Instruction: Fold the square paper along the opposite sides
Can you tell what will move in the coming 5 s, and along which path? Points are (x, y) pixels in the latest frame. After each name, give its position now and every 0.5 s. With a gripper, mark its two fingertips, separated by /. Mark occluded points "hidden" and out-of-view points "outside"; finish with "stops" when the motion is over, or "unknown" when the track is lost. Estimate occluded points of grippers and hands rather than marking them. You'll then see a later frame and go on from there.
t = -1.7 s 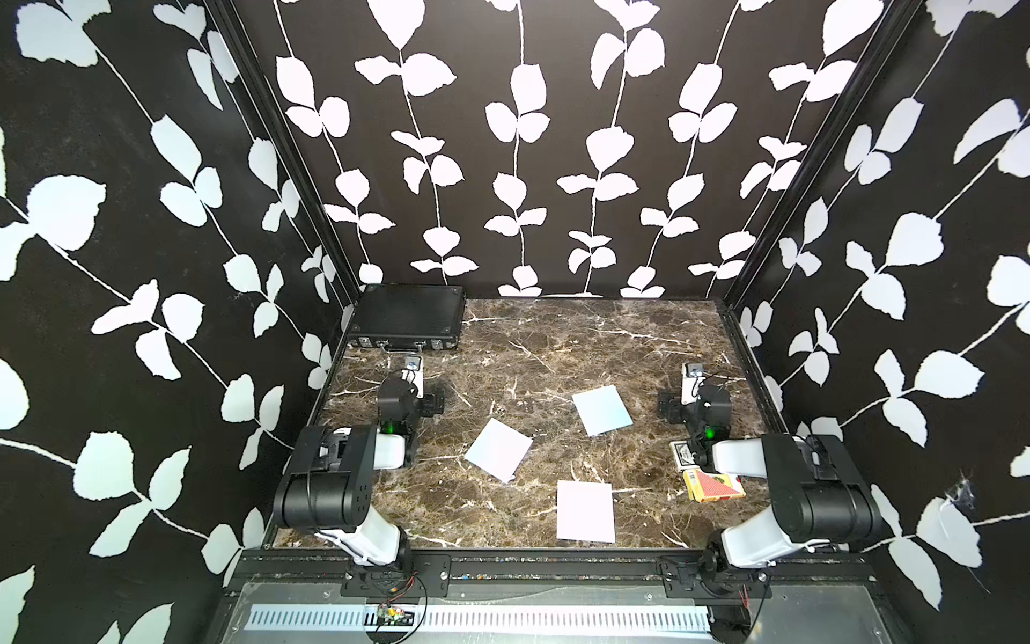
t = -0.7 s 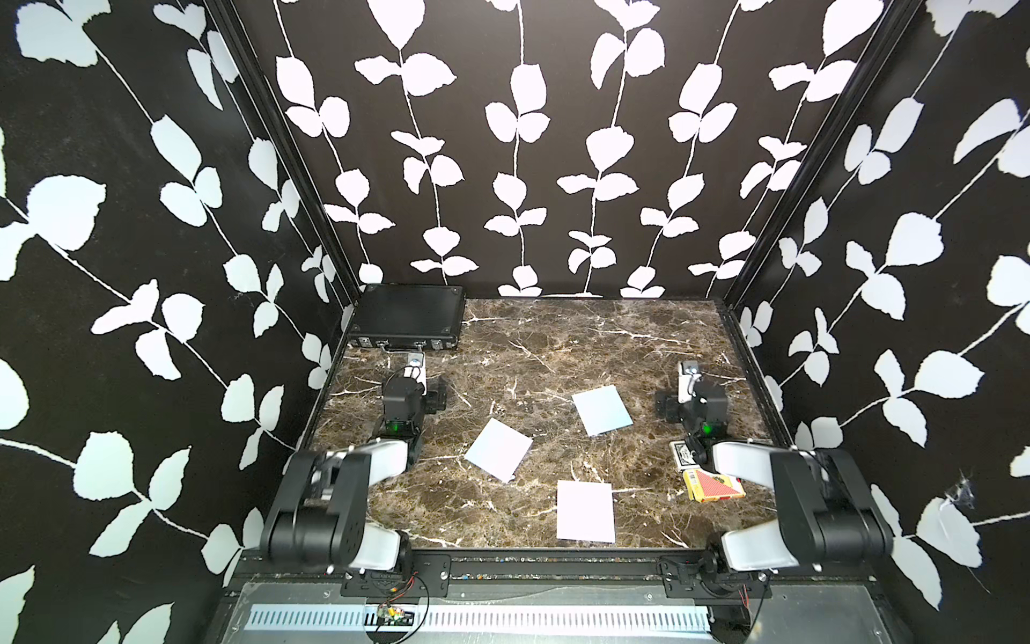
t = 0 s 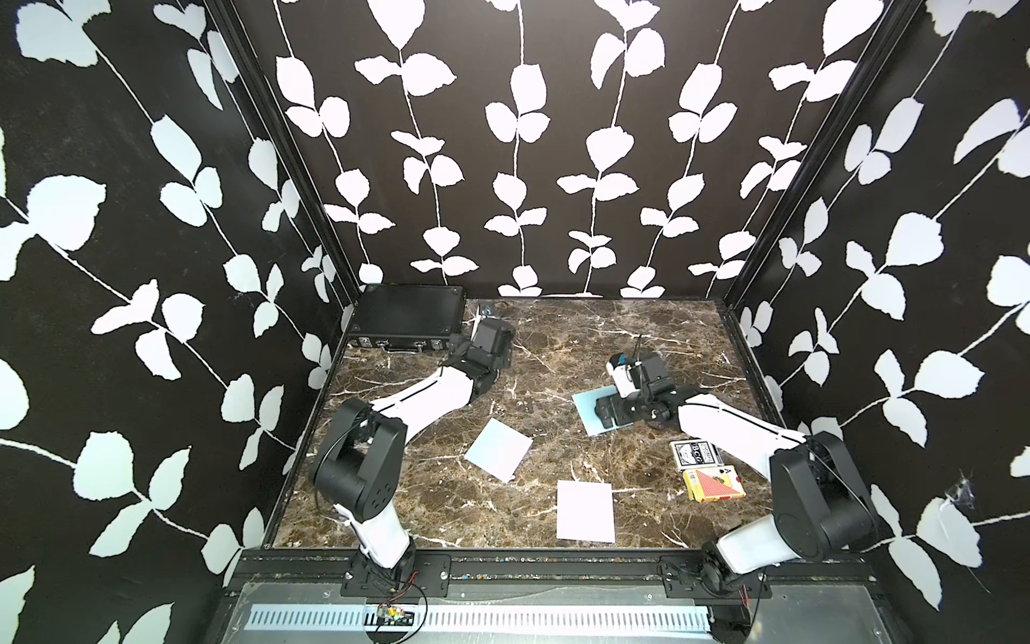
light blue square paper: (602, 411) (597, 405) (592, 400) (590, 397) (589, 396) (589, 396) (585, 392) (577, 389) (568, 386) (578, 361) (579, 359)
robot's left gripper: (462, 339)/(499, 340) (468, 353)/(503, 352) (479, 362)/(509, 362) (498, 367)/(523, 367) (557, 368)/(576, 371) (568, 384)/(587, 386) (567, 384)/(587, 385) (567, 385)/(576, 386) (562, 385)/(567, 383) (571, 360)/(575, 357) (573, 359)/(577, 357)
robot's right gripper: (598, 410)/(631, 400) (611, 423)/(618, 421) (595, 420)/(608, 418) (579, 413)/(596, 409) (600, 392)/(620, 397) (597, 396)/(613, 402) (582, 394)/(596, 398) (581, 395)/(596, 398) (591, 376)/(606, 383) (589, 350)/(595, 363) (585, 351)/(588, 363)

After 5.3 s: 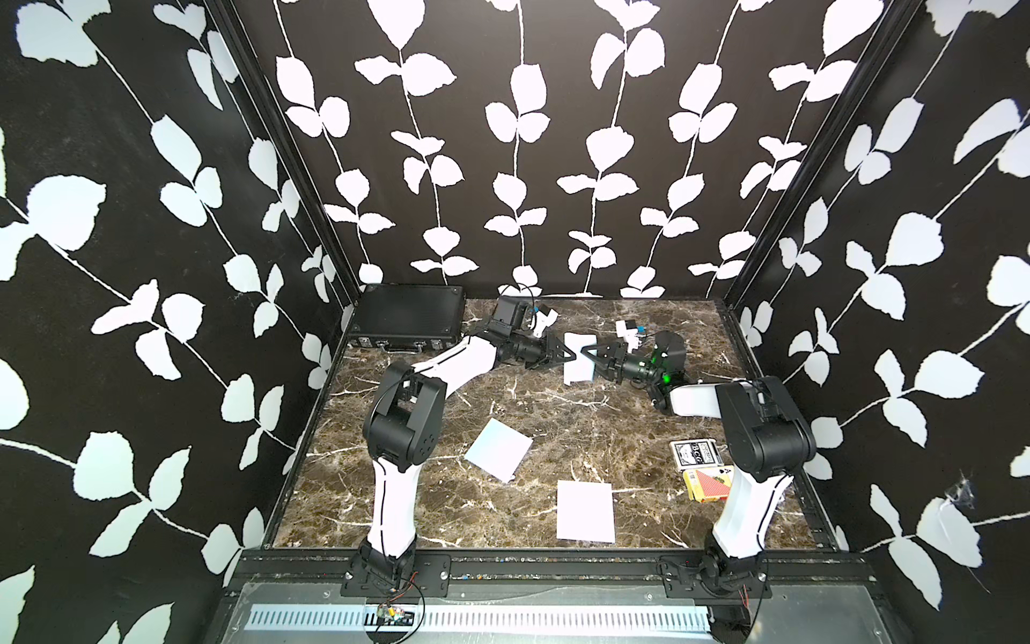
light blue square paper: (579, 357) (582, 356) (581, 358) (579, 359) (579, 359) (584, 361) (575, 348) (563, 343) (566, 353) stops
robot's left gripper: (574, 358)/(577, 356) (574, 356)/(578, 354) (573, 358)/(577, 356) (571, 360)/(575, 358) (571, 357)/(574, 356) (554, 355)/(570, 349) (545, 349)/(561, 339) (552, 342)/(564, 331) (554, 340)/(561, 334) (556, 342)/(556, 341) (555, 342)/(555, 341)

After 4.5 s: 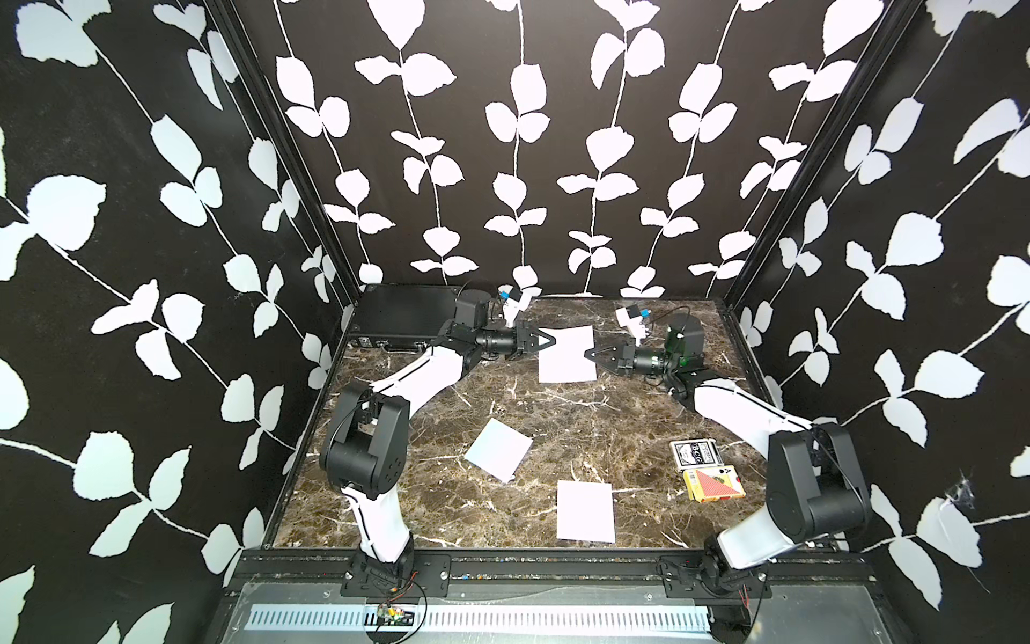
robot's right gripper: (586, 354)/(586, 354) (586, 355)/(588, 358) (565, 367)/(572, 372) (565, 359)/(569, 365) (581, 356)/(584, 360) (579, 364)/(584, 368) (582, 367)/(588, 372) (587, 364)/(593, 370) (583, 357)/(588, 363) (561, 355)/(565, 360) (551, 355)/(553, 357)

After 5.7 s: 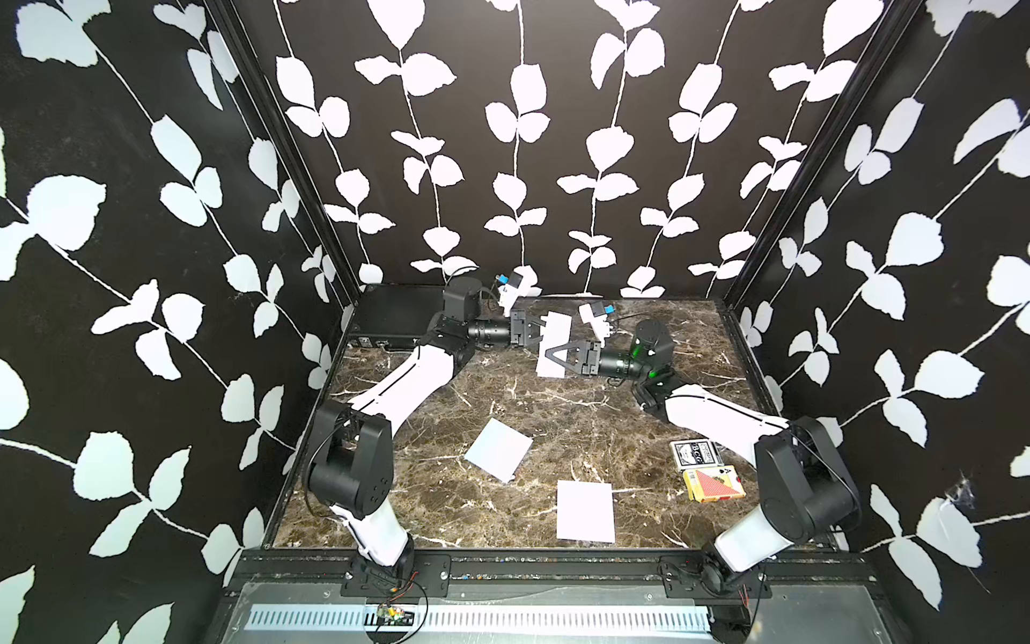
light blue square paper: (554, 346) (554, 347) (554, 348) (554, 348) (554, 348) (554, 348) (556, 349) (559, 371) (562, 407) stops
robot's left gripper: (559, 332)/(559, 332) (558, 333)/(558, 333) (558, 334)/(558, 334) (545, 333)/(550, 332) (522, 329)/(532, 326) (546, 341)/(550, 341) (550, 344)/(550, 344) (558, 357)/(558, 357) (562, 399)/(562, 399) (556, 405)/(556, 405) (555, 404)/(556, 404)
robot's right gripper: (546, 353)/(546, 355) (544, 357)/(545, 358) (543, 360)/(544, 360) (543, 362)/(544, 362) (544, 357)/(544, 357) (545, 356)/(545, 356) (546, 354)/(547, 355) (589, 397)/(599, 387) (578, 417)/(582, 412) (557, 404)/(561, 401) (556, 412)/(559, 410)

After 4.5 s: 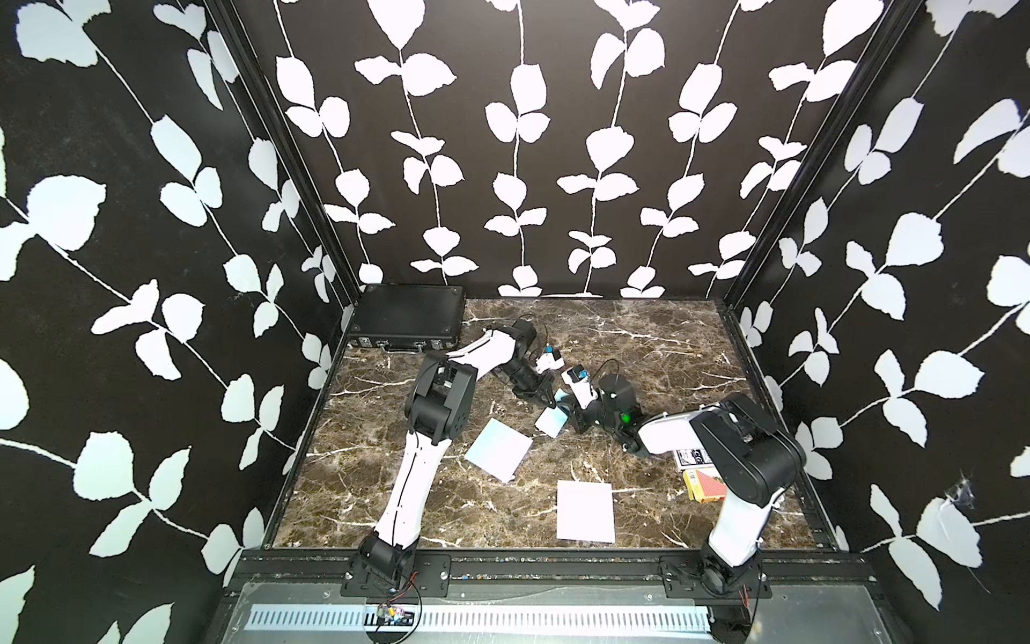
robot's right gripper: (557, 404)/(561, 401) (556, 412)/(559, 410) (567, 425)/(570, 423) (554, 410)/(555, 409) (554, 419)/(555, 419) (555, 427)/(556, 426) (553, 439)/(555, 437) (560, 425)/(562, 424) (574, 414)/(577, 412) (565, 401)/(569, 399) (565, 398)/(568, 397)

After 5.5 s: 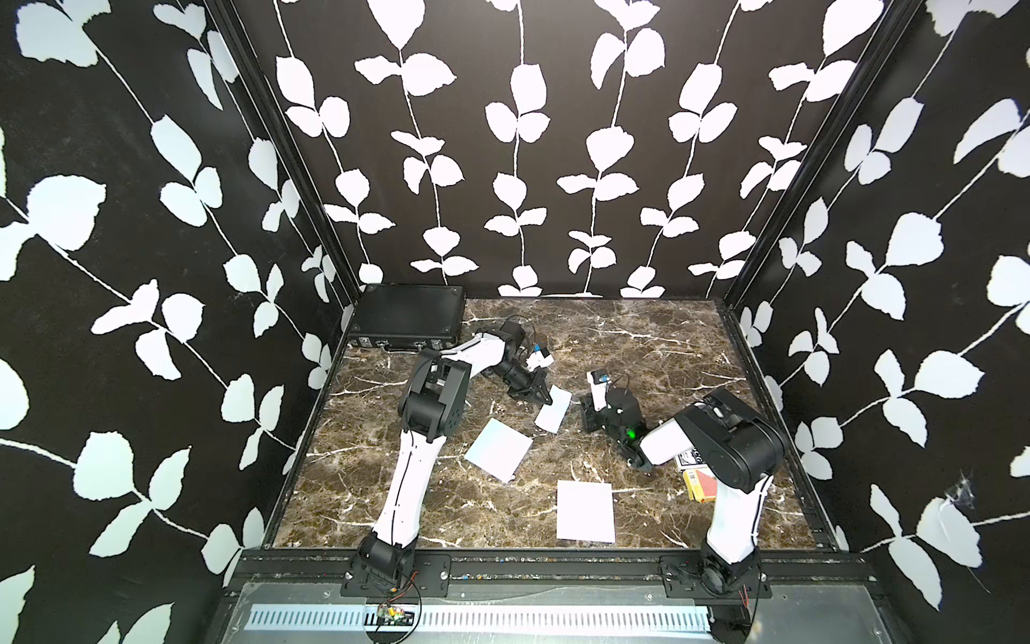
robot's right gripper: (581, 399)/(586, 397) (566, 391)/(571, 388) (565, 391)/(569, 390) (574, 388)/(578, 388) (572, 386)/(577, 385) (561, 396)/(566, 395) (574, 397)/(580, 397) (554, 400)/(559, 399) (559, 410)/(563, 408) (569, 421)/(574, 418) (558, 401)/(558, 401)

